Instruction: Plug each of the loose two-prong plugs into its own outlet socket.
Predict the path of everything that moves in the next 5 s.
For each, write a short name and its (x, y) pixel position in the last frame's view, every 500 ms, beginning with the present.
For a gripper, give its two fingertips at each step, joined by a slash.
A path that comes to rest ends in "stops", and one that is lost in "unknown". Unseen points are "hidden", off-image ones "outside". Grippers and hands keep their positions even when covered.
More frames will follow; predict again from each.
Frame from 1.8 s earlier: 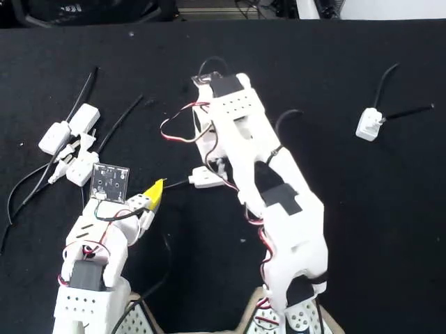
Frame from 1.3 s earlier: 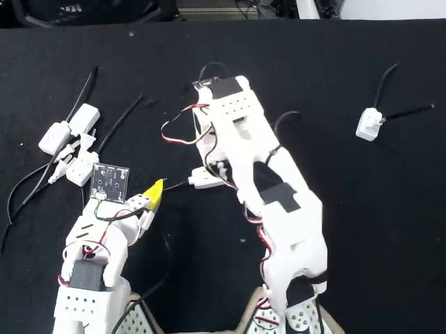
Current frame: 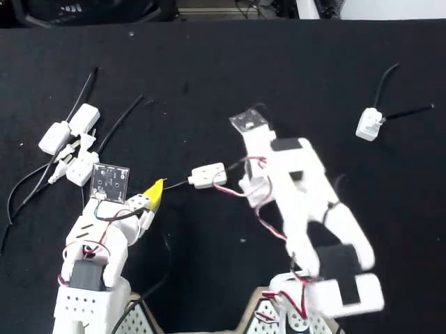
white two-prong plug with black cord: (256, 166) hidden hidden hidden (167, 205) (171, 207) (171, 205) (178, 200) (196, 190) (218, 180) (242, 171)
left gripper: (164, 179)/(123, 177) (164, 179)/(123, 177) (164, 179)/(123, 177) (159, 176)/(120, 175) (156, 174)/(118, 174) (162, 173)/(122, 173) (162, 172)/(122, 172) (157, 170)/(118, 171) (145, 167)/(105, 170) (149, 163)/(111, 164) (170, 158)/(137, 157)
right gripper: (254, 172)/(263, 166) (257, 179)/(266, 173) (237, 187)/(246, 181) (190, 199)/(198, 191) (166, 209)/(173, 200) (167, 211)/(174, 201) (167, 210)/(175, 199) (174, 205)/(182, 195) (191, 194)/(200, 185) (215, 184)/(224, 176) (240, 175)/(249, 169)

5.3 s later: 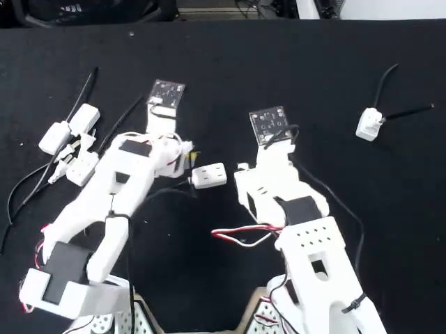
white outlet socket with black cord: (208, 176) (213, 191) (213, 191) (220, 197) (225, 201) stops
white two-prong plug with black cord: (249, 170) (249, 170) (247, 172) (247, 174) (246, 177) (243, 180) (241, 183) (240, 184) (239, 183) (237, 180) (240, 183)
left gripper: (196, 154)/(166, 157) (198, 180)/(180, 180) (185, 170)/(159, 170) (178, 178)/(155, 176) (172, 185)/(151, 181) (169, 191)/(145, 186) (167, 197)/(138, 191) stops
right gripper: (247, 175)/(258, 169) (247, 175)/(258, 169) (245, 176)/(256, 170) (245, 178)/(255, 173) (243, 181)/(254, 175) (240, 184)/(250, 179) (237, 187)/(247, 182) stops

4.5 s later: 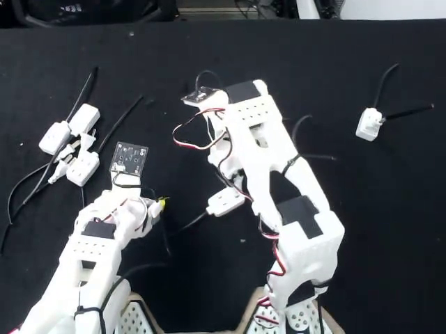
white two-prong plug with black cord: (237, 180) (240, 183) (242, 186) (242, 186) (237, 183) (232, 180) (252, 182) (260, 179) (261, 182) (261, 183) (271, 180)
right gripper: (233, 185)/(242, 180) (235, 188)/(245, 182) (238, 190)/(247, 184) (237, 190)/(247, 185) (233, 188)/(242, 182) (229, 185)/(238, 179) (249, 187)/(258, 181) (256, 184)/(266, 178) (257, 186)/(266, 180) (258, 188)/(267, 182) (267, 184)/(276, 178)

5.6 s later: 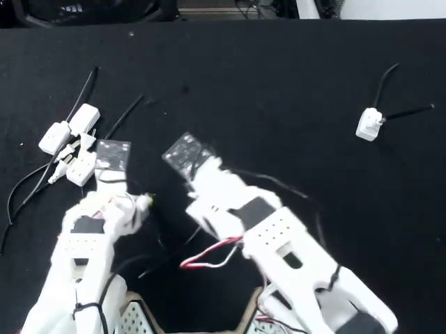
white two-prong plug with black cord: (199, 195) (177, 205) (177, 209) (178, 213) (171, 210) (168, 214) (172, 215) (174, 216) (174, 216) (185, 207) (200, 195)
left gripper: (153, 196)/(120, 191) (142, 175)/(103, 175) (153, 182)/(114, 179) (164, 189)/(125, 184) (157, 183)/(119, 180) (166, 178)/(127, 178) (169, 184)/(130, 181) (169, 184)/(130, 181) (169, 184)/(130, 181) (160, 184)/(121, 181) (151, 184)/(113, 181)
right gripper: (196, 200)/(204, 191) (174, 209)/(182, 200) (174, 213)/(182, 204) (174, 217)/(181, 207) (167, 215)/(175, 205) (165, 218)/(173, 208) (169, 219)/(177, 210) (170, 221)/(178, 211) (170, 221)/(178, 211) (180, 211)/(189, 202) (196, 200)/(205, 191)

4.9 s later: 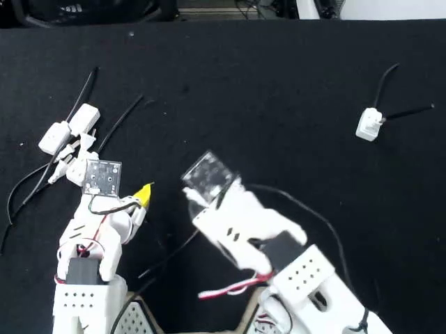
white two-prong plug with black cord: (196, 197) (219, 187) (229, 185) (237, 182) (235, 186) (230, 189) (225, 190) (222, 190) hidden hidden hidden
left gripper: (151, 184)/(113, 181) (152, 184)/(113, 182) (152, 193)/(115, 189) (152, 193)/(115, 189) (152, 193)/(115, 189) (145, 190)/(107, 187) (128, 183)/(88, 185) (108, 178)/(69, 186) (86, 178)/(49, 193) stops
right gripper: (191, 202)/(200, 193) (215, 192)/(224, 185) (224, 190)/(234, 184) (233, 187)/(242, 181) (231, 191)/(241, 186) (225, 194)/(235, 187) (221, 195)/(231, 186) (220, 200)/(226, 188) (226, 208)/(219, 192) (231, 213)/(222, 196) (246, 196)/(243, 181)

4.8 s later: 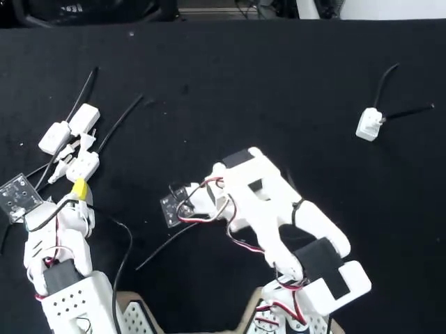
white outlet socket with black cord: (227, 207) hidden hidden (330, 110) (332, 118) hidden (332, 120) stops
left gripper: (82, 178)/(45, 195) (84, 177)/(46, 193) (84, 177)/(46, 193) (84, 177)/(46, 193) (84, 177)/(46, 193) (84, 177)/(46, 193) (84, 177)/(46, 193) (82, 172)/(44, 188) (81, 174)/(46, 186) (81, 177)/(49, 185) (82, 180)/(53, 184)
right gripper: (232, 215)/(224, 199) (267, 168)/(271, 153) (297, 139)/(309, 130) (324, 116)/(341, 111) (322, 111)/(349, 109) (298, 93)/(330, 90) (216, 149)/(244, 138) (203, 182)/(231, 165) (206, 186)/(234, 167) stops

